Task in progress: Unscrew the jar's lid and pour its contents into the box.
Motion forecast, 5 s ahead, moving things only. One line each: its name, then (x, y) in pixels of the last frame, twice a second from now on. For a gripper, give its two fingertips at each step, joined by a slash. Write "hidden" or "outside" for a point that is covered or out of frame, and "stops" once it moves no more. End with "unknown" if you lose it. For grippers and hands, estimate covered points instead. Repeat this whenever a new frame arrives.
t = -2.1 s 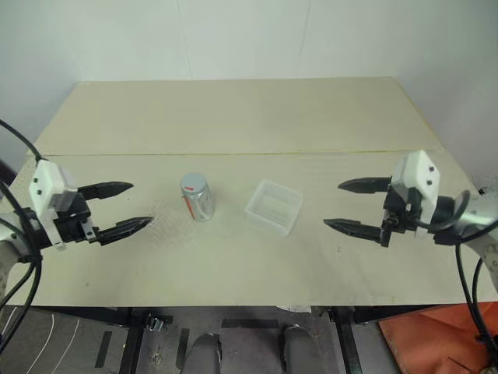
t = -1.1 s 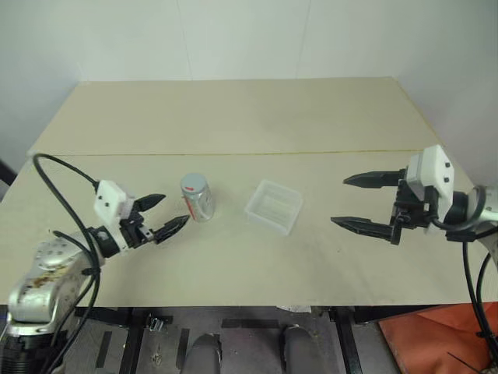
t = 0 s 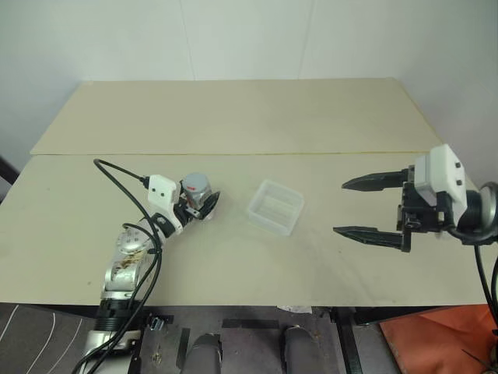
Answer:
silver jar with red stripe: (199, 199) (213, 191) (230, 181) (247, 171) (253, 172) (254, 179) (250, 185) (233, 177) (230, 174) (234, 172) (230, 174)
gray lid with red mark: (195, 183) (210, 172) (228, 158) (247, 144) (253, 145) (256, 153) (252, 159) (231, 149) (227, 147) (232, 146) (227, 148)
left gripper: (191, 178)/(220, 192) (213, 171)/(235, 185) (239, 164)/(254, 181) (265, 157)/(273, 176) (270, 159)/(278, 179) (272, 168)/(279, 189) (269, 176)/(274, 198) (258, 164)/(258, 186) (253, 159)/(254, 179) (256, 158)/(258, 178) (252, 159)/(254, 179)
right gripper: (342, 186)/(333, 229) (319, 168)/(305, 207) (289, 146)/(271, 182) (259, 125)/(237, 157) (252, 128)/(231, 157) (247, 138)/(237, 166) (249, 143)/(249, 178) (259, 131)/(258, 171) (250, 129)/(241, 166) (226, 127)/(210, 158) (240, 124)/(225, 158)

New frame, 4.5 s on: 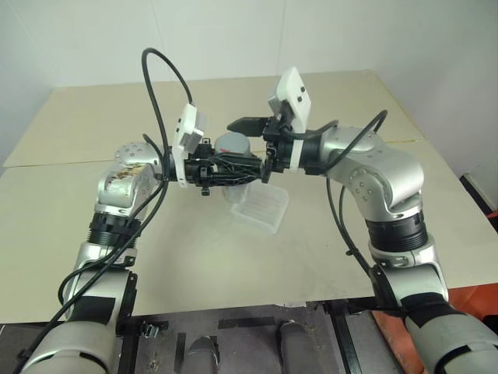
right gripper: (226, 127)/(210, 158) (240, 124)/(225, 158) (247, 122)/(231, 157) (229, 122)/(209, 155) (242, 124)/(222, 156) (267, 115)/(245, 144) (242, 119)/(222, 152) (230, 124)/(210, 155) (237, 125)/(219, 157) (258, 117)/(238, 147) (252, 119)/(231, 150)

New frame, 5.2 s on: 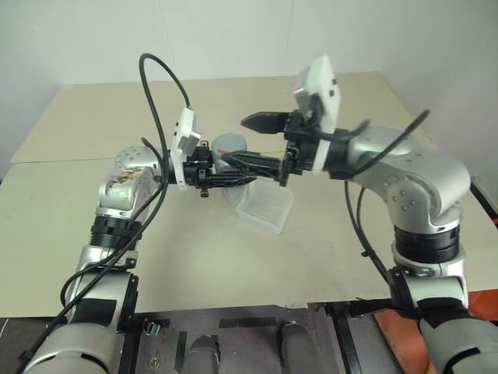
silver jar with red stripe: (232, 173) (233, 173) (233, 172) (232, 173) (223, 165) (222, 157) (262, 145) (285, 149) (261, 132) (256, 132) (258, 138)
gray lid with red mark: (229, 146) (230, 146) (230, 145) (267, 125) (317, 175) (336, 218) (345, 222) stops
left gripper: (254, 158)/(258, 178) (256, 158)/(259, 178) (255, 158)/(259, 177) (253, 161)/(256, 180) (242, 153)/(247, 171) (233, 146)/(244, 162) (276, 151)/(286, 148) (298, 162)/(307, 155) (272, 133)/(279, 120) (267, 134)/(276, 121) (271, 144)/(280, 134)
right gripper: (240, 123)/(220, 157) (230, 127)/(212, 160) (226, 130)/(211, 156) (262, 112)/(246, 131) (314, 164)/(298, 176) (344, 198)/(322, 211) (330, 185)/(311, 204) (324, 179)/(307, 201) (326, 180)/(308, 203) (325, 178)/(307, 201) (324, 174)/(306, 197)

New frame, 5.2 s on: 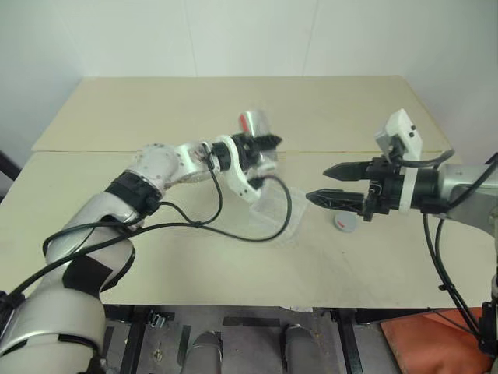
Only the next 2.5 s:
silver jar with red stripe: (258, 141) (284, 159) (269, 146) (220, 135) (216, 158) (211, 181)
small brown nut: hidden (279, 204) (272, 217) (267, 217) stops
left gripper: (272, 148)/(282, 139) (296, 171)/(305, 167) (283, 152)/(293, 143) (217, 126)/(237, 136) (206, 151)/(228, 164) (195, 175)/(219, 192)
right gripper: (323, 172)/(305, 196) (326, 169)/(307, 190) (327, 168)/(309, 189) (330, 164)/(310, 185) stops

